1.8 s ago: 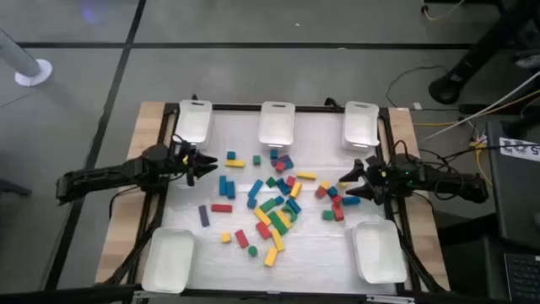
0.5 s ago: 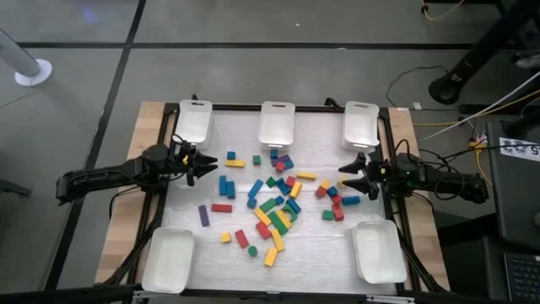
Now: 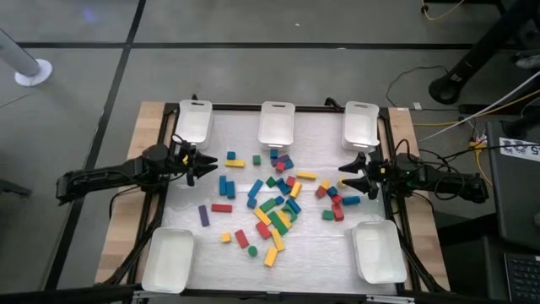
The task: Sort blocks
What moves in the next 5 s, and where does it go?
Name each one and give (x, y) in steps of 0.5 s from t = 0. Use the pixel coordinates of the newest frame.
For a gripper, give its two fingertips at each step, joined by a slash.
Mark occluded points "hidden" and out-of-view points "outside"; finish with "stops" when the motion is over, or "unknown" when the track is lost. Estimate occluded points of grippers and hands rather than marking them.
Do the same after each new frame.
robot's right gripper: (341, 181)/(338, 170) (339, 168)/(340, 158) (337, 164)/(338, 153) (317, 173)/(321, 158) (308, 180)/(311, 165) (310, 182)/(313, 169) (310, 180)/(311, 174) (311, 174)/(312, 172) (321, 156)/(322, 153) (347, 135)/(348, 132) (363, 131)/(365, 127)

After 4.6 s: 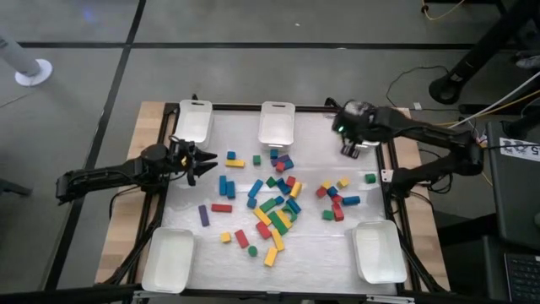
robot's left gripper: (217, 158)/(218, 164) (217, 154)/(215, 162) (229, 163)/(228, 172) (231, 179)/(234, 186) (231, 189)/(228, 199) (235, 181)/(227, 187) (235, 183)/(227, 188) (235, 186)/(227, 190) (236, 190)/(227, 193) (235, 190)/(228, 194) (241, 186)/(237, 191)
robot's right gripper: (354, 130)/(355, 127) (364, 132)/(366, 129) (366, 134)/(370, 128) (365, 135)/(371, 126) (365, 135)/(371, 126) (365, 135)/(371, 127) (365, 135)/(371, 127) (365, 135)/(371, 127) (365, 135)/(371, 127) (365, 134)/(371, 126) (349, 136)/(354, 128)

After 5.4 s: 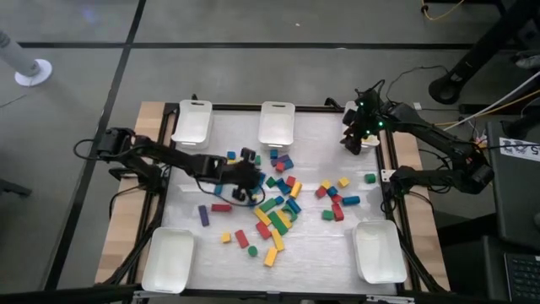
blue arch block: (259, 179) (266, 158) (273, 136) (276, 129) (276, 132) stops
robot's left gripper: (262, 170)/(261, 175) (272, 129)/(274, 135) (278, 126)/(280, 132) (276, 122)/(280, 132) (276, 124)/(281, 134) (280, 129)/(283, 139) stops
robot's right gripper: (340, 143)/(343, 135) (330, 159)/(331, 150) (353, 173)/(359, 165) (363, 170)/(373, 165) (366, 170)/(377, 167) (370, 174)/(381, 171) (351, 172)/(361, 169) (363, 173)/(374, 169) (365, 181)/(375, 178) (365, 179)/(376, 176) (364, 177)/(372, 174)

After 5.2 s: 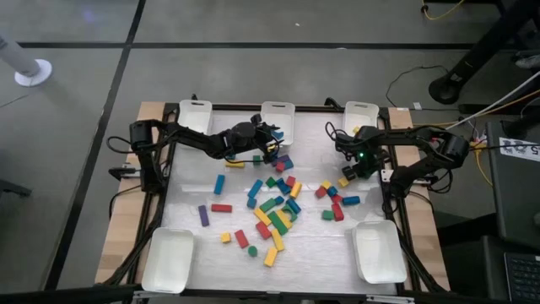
robot's left gripper: (280, 130)/(284, 140) (281, 129)/(285, 140) (276, 124)/(280, 136) (270, 125)/(273, 137) (268, 143)/(270, 154) (270, 161)/(271, 173) (261, 178)/(261, 189) (236, 193)/(234, 204) (227, 200)/(226, 211) stops
robot's right gripper: (364, 177)/(369, 174) (363, 175)/(367, 172) (351, 166)/(354, 164) (336, 180)/(339, 177) (344, 215)/(347, 211) (367, 242)/(371, 238) (374, 253)/(379, 248) (372, 257)/(379, 249) (369, 255)/(375, 248) (363, 259)/(369, 251) (355, 254)/(361, 247)

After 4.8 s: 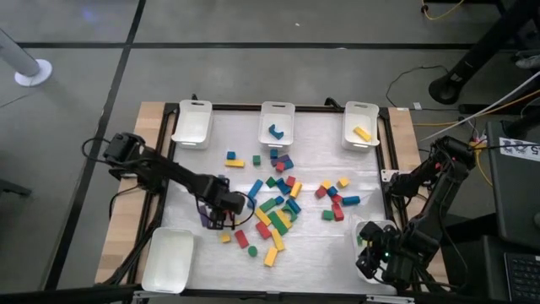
long red block: hidden hidden hidden hidden hidden (157, 251) (171, 253) stops
robot's left gripper: (225, 203)/(223, 214) (224, 205)/(223, 212) (225, 206)/(225, 211) (214, 227)/(213, 232) (173, 249)/(173, 254) (161, 247)/(163, 253) stops
robot's right gripper: (359, 258)/(365, 250) (343, 244)/(348, 234) (326, 217)/(332, 210) (319, 201)/(327, 195) (317, 201)/(324, 195) (317, 202)/(325, 197) (317, 196)/(326, 191) (319, 196)/(327, 191) (318, 194)/(327, 189) (320, 193)/(325, 190) (310, 196)/(316, 193)

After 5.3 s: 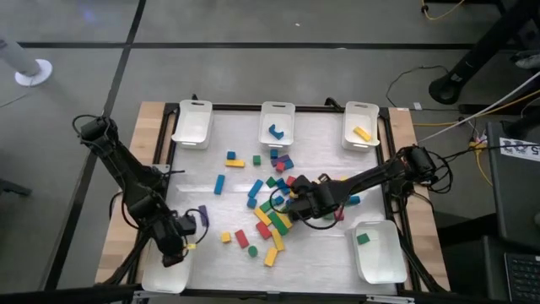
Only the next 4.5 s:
red cube: hidden hidden (266, 189) (257, 192) (252, 194) stops
robot's left gripper: (182, 246)/(183, 255) (225, 219)/(226, 229) (240, 191)/(243, 203) (242, 188)/(245, 200) (246, 191)/(249, 203) (246, 192)/(248, 204) (244, 193)/(246, 207) (248, 189)/(251, 206) (252, 187)/(254, 204) (253, 189)/(254, 199)
robot's right gripper: (298, 196)/(303, 191) (280, 192)/(285, 186) (261, 192)/(265, 185) (256, 193)/(259, 184) (254, 199)/(255, 190) stops

